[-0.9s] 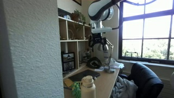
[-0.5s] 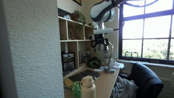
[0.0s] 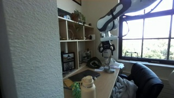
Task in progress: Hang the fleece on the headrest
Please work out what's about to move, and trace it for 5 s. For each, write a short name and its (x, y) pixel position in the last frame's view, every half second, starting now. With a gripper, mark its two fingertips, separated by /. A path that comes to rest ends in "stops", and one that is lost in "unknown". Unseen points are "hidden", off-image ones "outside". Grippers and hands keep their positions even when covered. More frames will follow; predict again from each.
grey fleece: (124, 89) (124, 89) (124, 89) (124, 89) (124, 89) (124, 89) (124, 88) (124, 86) (128, 79) (136, 72) (142, 70)
gripper: (112, 55)/(103, 56) (116, 65)/(108, 65) (120, 73)/(112, 74) (125, 77)/(117, 78) (129, 81)/(121, 82) (132, 85)/(127, 86) (131, 85)/(129, 86) (127, 74)/(126, 74) (133, 58)/(132, 59) (147, 43)/(146, 43) (159, 42)/(157, 42)

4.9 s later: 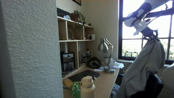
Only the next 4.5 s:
grey fleece: (142, 70) (143, 72) (143, 73) (143, 74) (143, 76) (143, 80) stops
gripper: (158, 41)/(156, 42) (164, 44)/(163, 44) (168, 47)/(167, 48) outside outside outside (168, 44)/(159, 49) (149, 40)/(141, 44) (138, 36)/(128, 39) (133, 35)/(123, 38)

